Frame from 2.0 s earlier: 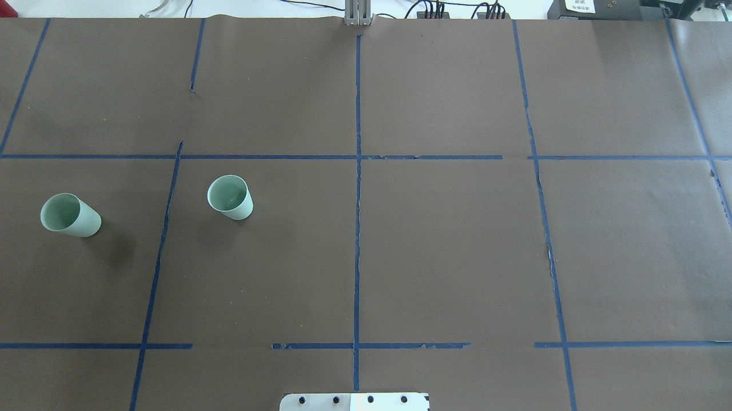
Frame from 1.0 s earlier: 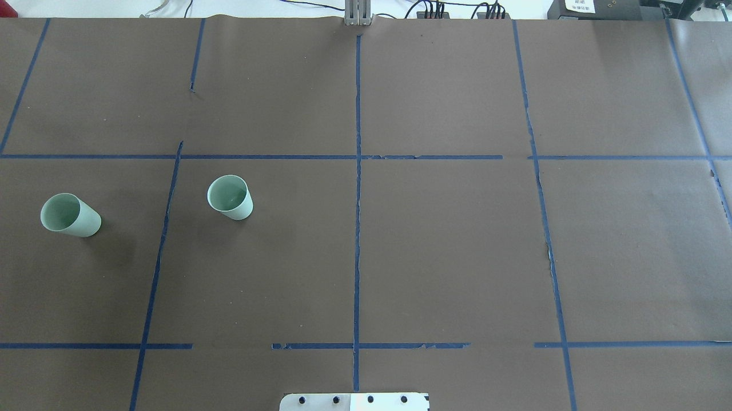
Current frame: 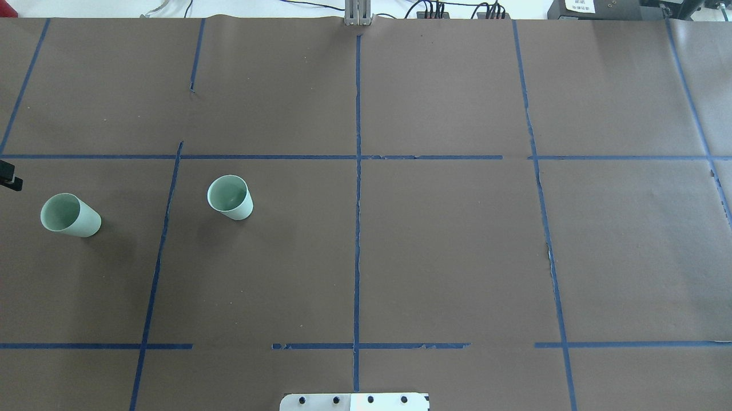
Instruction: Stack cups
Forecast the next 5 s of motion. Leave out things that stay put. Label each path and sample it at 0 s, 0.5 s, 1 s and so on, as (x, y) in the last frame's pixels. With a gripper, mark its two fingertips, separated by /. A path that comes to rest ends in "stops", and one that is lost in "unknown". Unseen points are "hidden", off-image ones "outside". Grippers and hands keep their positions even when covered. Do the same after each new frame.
pale green cup: (71, 215) (71, 215) (71, 215) (70, 212) (67, 202) (90, 171) (176, 161) (218, 178) (221, 182) (221, 184) (224, 188)
robot's left gripper: outside/(17, 184) (10, 208)/(53, 204) (23, 218)/(64, 216) (50, 218)/(62, 217) (50, 205)/(51, 205) (60, 178)/(62, 177) (155, 170)/(156, 169) (201, 186)/(203, 186) (200, 190)/(202, 189) (200, 190)/(202, 189) (196, 190)/(209, 187)

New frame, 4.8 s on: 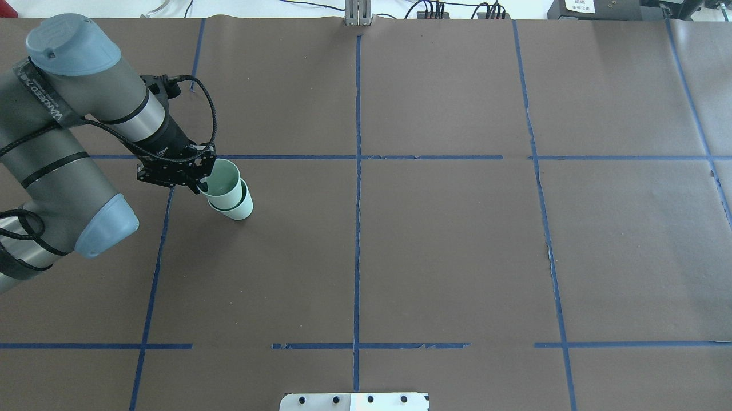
robot's left gripper: (201, 190)/(203, 189) (183, 186)/(214, 178) (126, 154)/(174, 138) (20, 117)/(75, 116) outside outside outside outside stops

